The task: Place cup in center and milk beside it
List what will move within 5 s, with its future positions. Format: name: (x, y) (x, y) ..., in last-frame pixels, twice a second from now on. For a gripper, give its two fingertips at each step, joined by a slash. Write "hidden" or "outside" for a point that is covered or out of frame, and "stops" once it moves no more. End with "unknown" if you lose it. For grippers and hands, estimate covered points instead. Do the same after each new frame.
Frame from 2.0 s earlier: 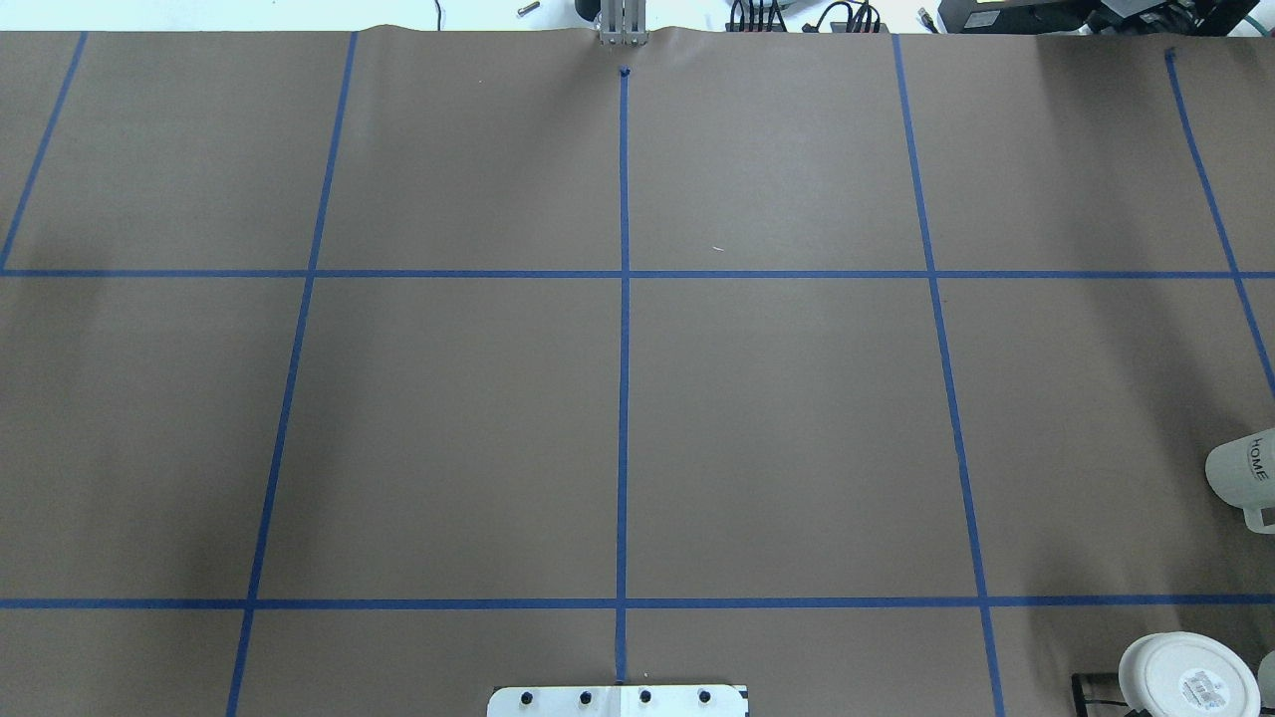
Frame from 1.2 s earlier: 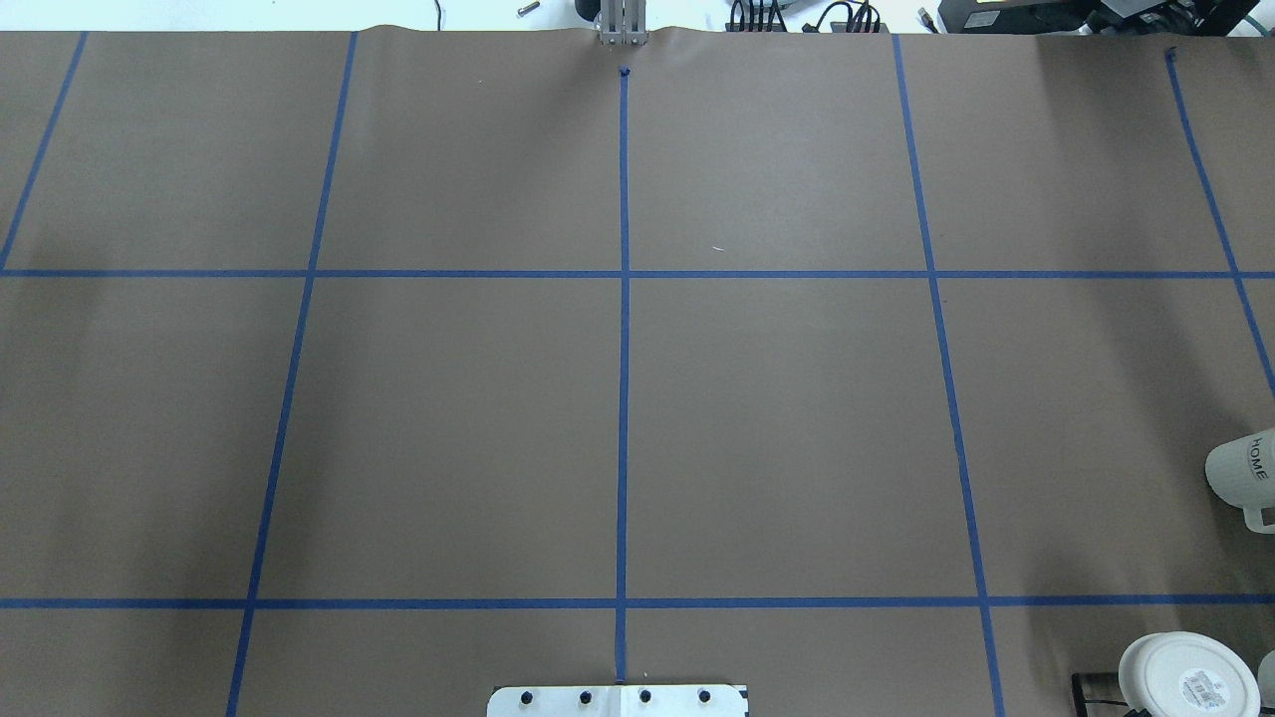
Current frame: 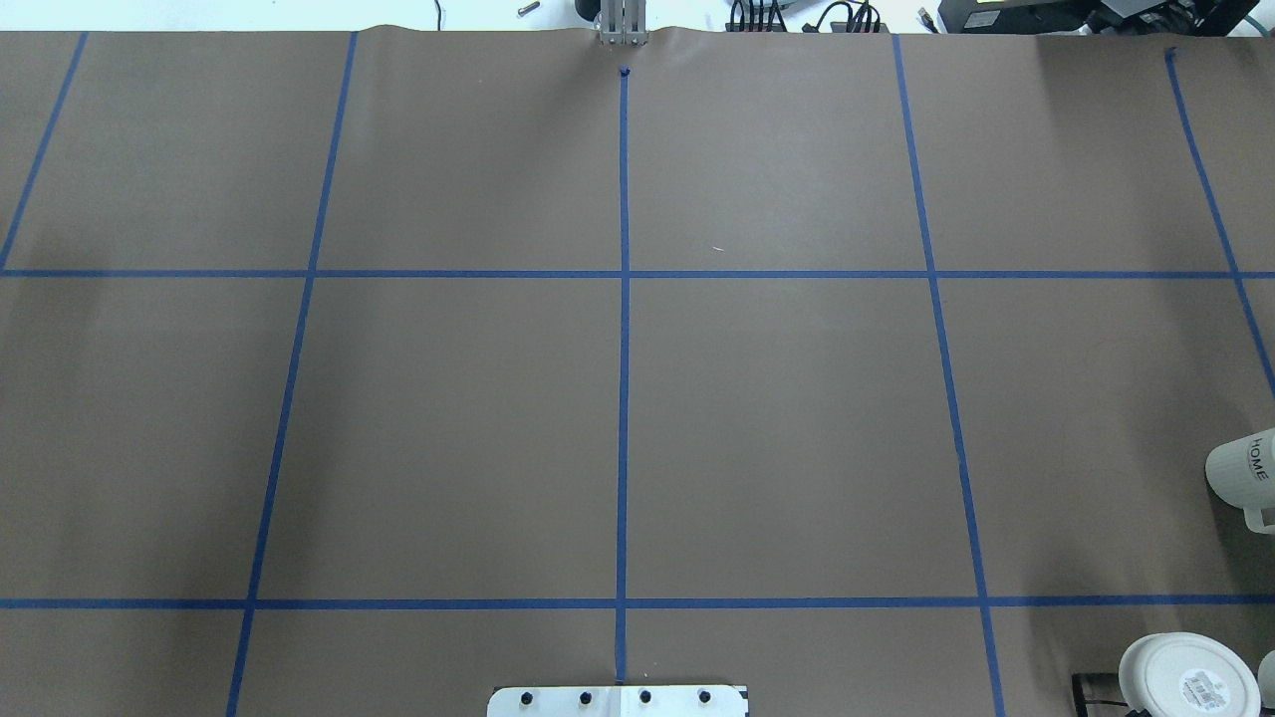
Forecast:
white mug: (1249, 476) (1249, 476) (1243, 464) (1185, 387) (956, 317) (681, 262) (597, 229) stops
right gripper: outside outside outside (1191, 319)/(1217, 335) (984, 291)/(1010, 308) (698, 245)/(724, 262) (609, 207)/(641, 224) (609, 170)/(668, 192) (621, 158)/(701, 184) (630, 164)/(708, 190) (638, 169)/(714, 195)

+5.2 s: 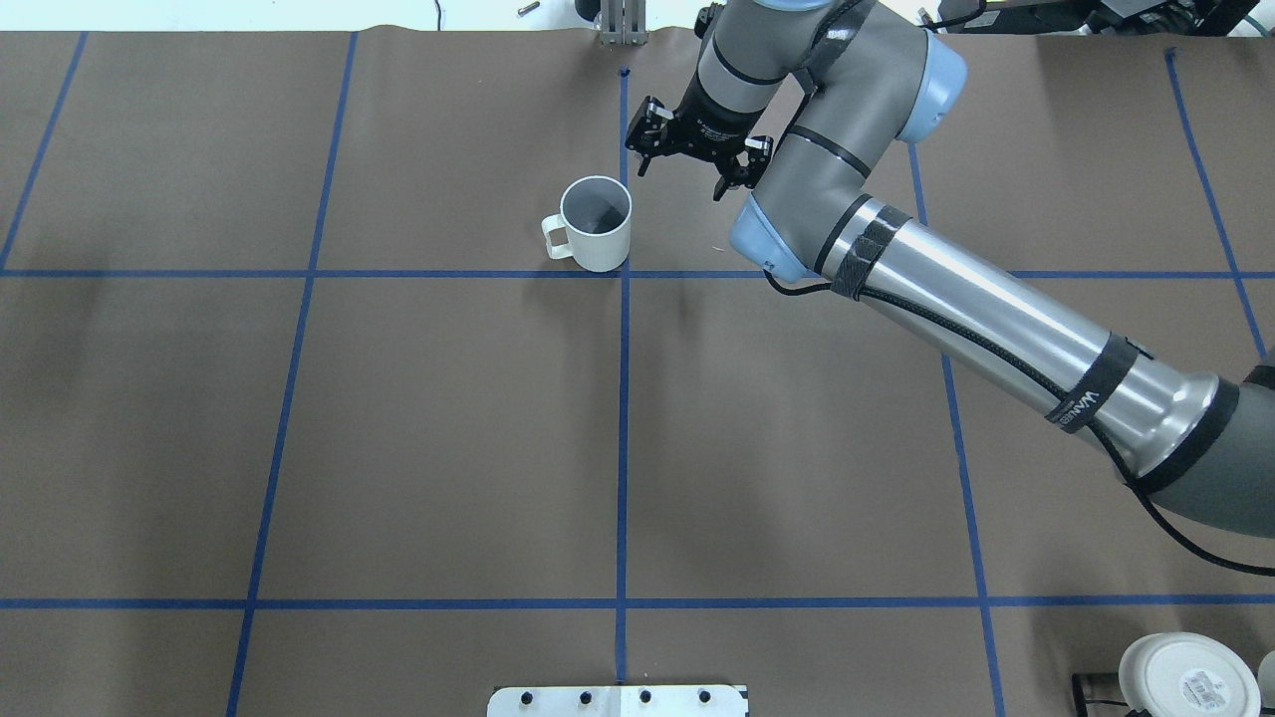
blue and white milk carton: hidden hidden hidden (139, 134) (398, 159) (507, 182) stops
left gripper: outside outside outside (50, 76)/(110, 74) (336, 99)/(399, 98) (454, 129)/(527, 126) (338, 133)/(426, 125) (191, 129)/(285, 118) outside outside outside
right gripper: (641, 171)/(717, 197) (645, 166)/(722, 192) (684, 138)/(762, 168) (832, 129)/(906, 164) (927, 159)/(998, 185) (956, 189)/(1026, 210) (962, 188)/(1032, 208) (1037, 173)/(1110, 188) (1187, 157)/(1255, 161) (1231, 163)/(1273, 168) (1226, 169)/(1273, 171)

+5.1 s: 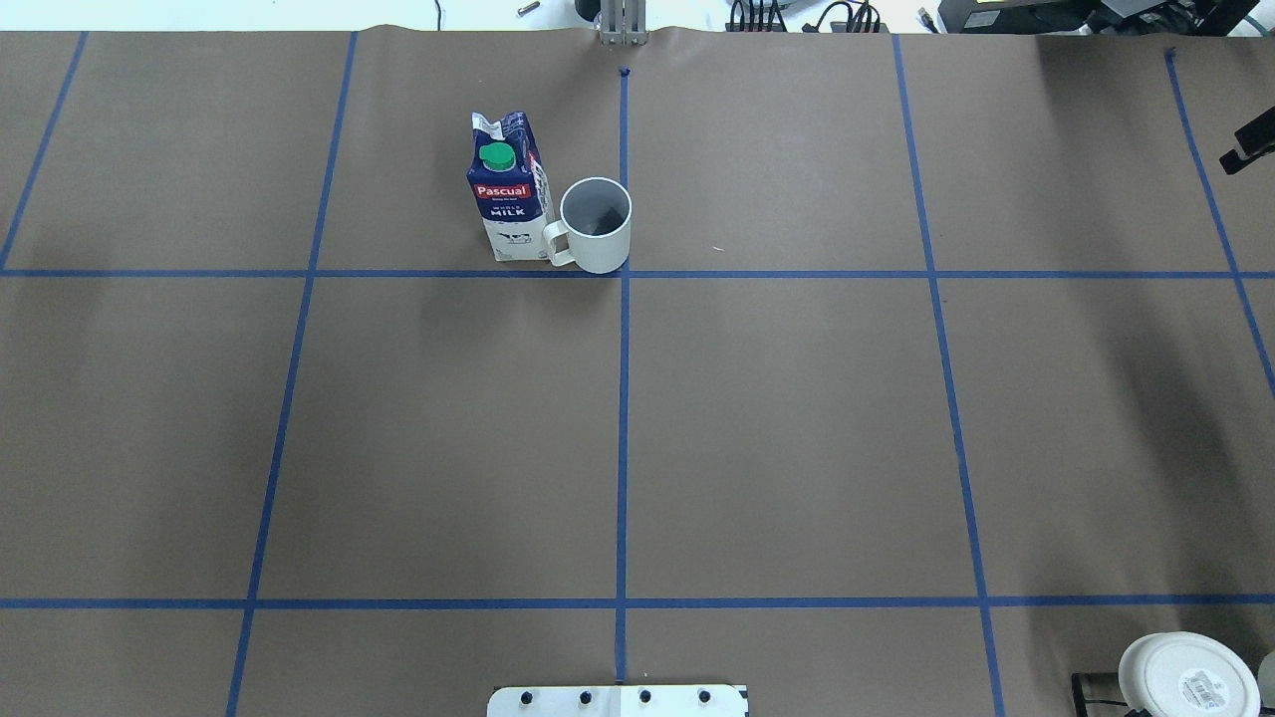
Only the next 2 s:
right gripper: (1225, 169)/(1273, 171) (1208, 162)/(1273, 161) (1198, 159)/(1273, 150) stops

